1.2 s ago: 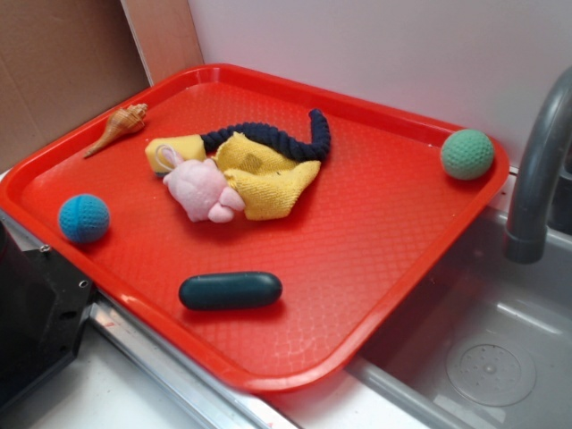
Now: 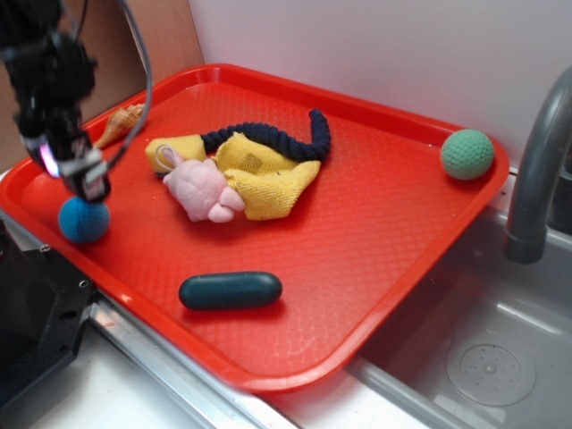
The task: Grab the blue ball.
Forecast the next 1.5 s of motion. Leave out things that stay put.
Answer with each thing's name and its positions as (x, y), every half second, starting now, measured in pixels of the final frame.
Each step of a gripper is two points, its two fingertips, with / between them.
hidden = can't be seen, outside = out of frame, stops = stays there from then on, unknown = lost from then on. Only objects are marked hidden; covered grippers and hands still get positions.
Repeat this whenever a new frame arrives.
blue crocheted ball: (84, 219) (90, 228) (71, 169) (44, 54)
robot's right gripper: (66, 175)/(98, 194) (106, 224)/(130, 246) (81, 181)/(100, 196) (60, 30)/(88, 36)

